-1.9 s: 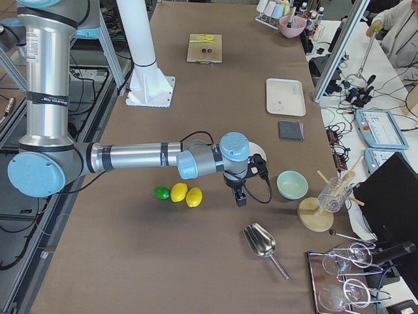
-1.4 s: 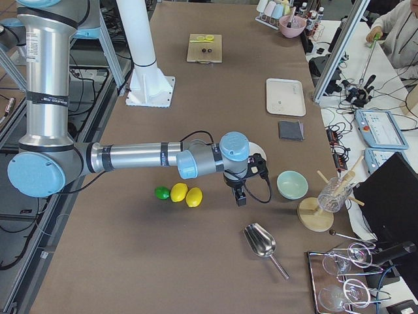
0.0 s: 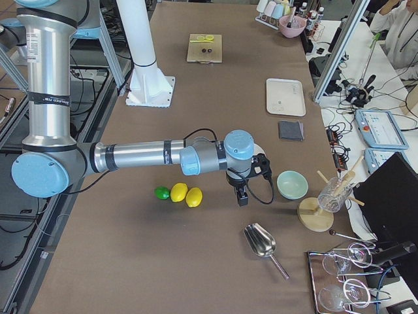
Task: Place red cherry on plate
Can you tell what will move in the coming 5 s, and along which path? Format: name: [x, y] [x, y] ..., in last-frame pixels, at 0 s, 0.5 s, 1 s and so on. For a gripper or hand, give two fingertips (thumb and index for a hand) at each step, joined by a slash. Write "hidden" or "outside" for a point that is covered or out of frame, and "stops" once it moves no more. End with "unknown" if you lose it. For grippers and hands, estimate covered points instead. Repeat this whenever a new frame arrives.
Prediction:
round white plate: [246, 159] [246, 159] [246, 159] [246, 159] [246, 159] [246, 159] [246, 159] [246, 159] [246, 158] [246, 156] [245, 147]
robot's right gripper: [234, 180]/[240, 201] [233, 181]/[240, 202] [233, 183]/[240, 204] [235, 182]/[240, 203] [237, 171]/[240, 191] [242, 158]/[244, 177] [243, 160]/[245, 176] [245, 165]/[247, 180] [244, 167]/[246, 181] [244, 173]/[244, 177] [247, 164]/[247, 165]

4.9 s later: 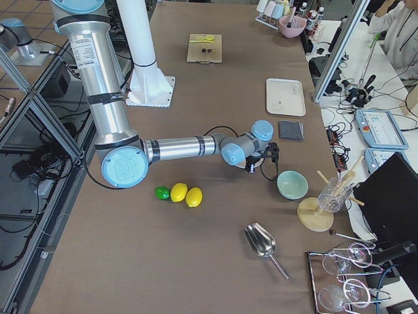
round white plate: [246, 154] [243, 127] [238, 107] [228, 100] [219, 93] [215, 91] stops
dark red cherry: [210, 50] [210, 50] [210, 50] [210, 50] [210, 50] [210, 50] [210, 50] [209, 50] [209, 50] [209, 50] [214, 60]
dark red cherry: [204, 50] [204, 50] [204, 50] [204, 50] [204, 50] [204, 50] [204, 50] [203, 50] [203, 50] [203, 50] [207, 60]
robot's left gripper: outside outside [223, 7]/[223, 11] [219, 26]/[219, 30] [214, 38]/[214, 42] [210, 43]/[209, 48] [209, 45]/[209, 50] [210, 47]/[210, 51] [209, 50]/[209, 52] [208, 50]/[208, 51] [212, 58]/[212, 59]
robot's right gripper: [245, 169]/[246, 171] [248, 141]/[248, 142] [232, 116]/[232, 117] [218, 105]/[218, 106] [212, 100]/[212, 101] [210, 99]/[210, 99] [209, 98]/[209, 99] [211, 92]/[208, 104] [213, 91]/[210, 104] [217, 88]/[214, 102] [228, 94]/[224, 109]

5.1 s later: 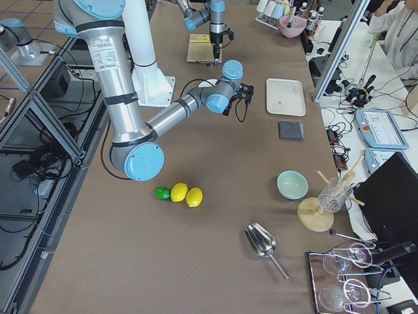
dark red cherry: [216, 63] hidden hidden hidden [214, 95] stops
dark red cherry: [208, 64] [208, 75] [208, 86] [208, 94] stops
person's hand: [393, 3]/[396, 0] [393, 3]/[396, 0] [393, 3]/[396, 0] [393, 3]/[397, 0] [394, 3]/[397, 0] [396, 4]/[397, 1] [398, 6]/[396, 3] [396, 13]/[391, 12] [378, 33]/[372, 37] [377, 34]/[371, 39] [377, 34]/[370, 41]
robot's left gripper: [214, 63]/[215, 64] [215, 80]/[216, 80] [215, 86]/[215, 87] [215, 77]/[218, 82] [223, 55]/[223, 61] [234, 26]/[230, 32] [239, 2]/[234, 8] outside/[230, 1] outside/[227, 1] stops
robot's right gripper: [230, 98]/[226, 113] [230, 108]/[226, 124] [228, 113]/[225, 129] [228, 114]/[225, 130] [231, 126]/[230, 143] [235, 147]/[236, 165] [237, 171]/[241, 191] [233, 182]/[238, 203] [232, 189]/[237, 210] stops

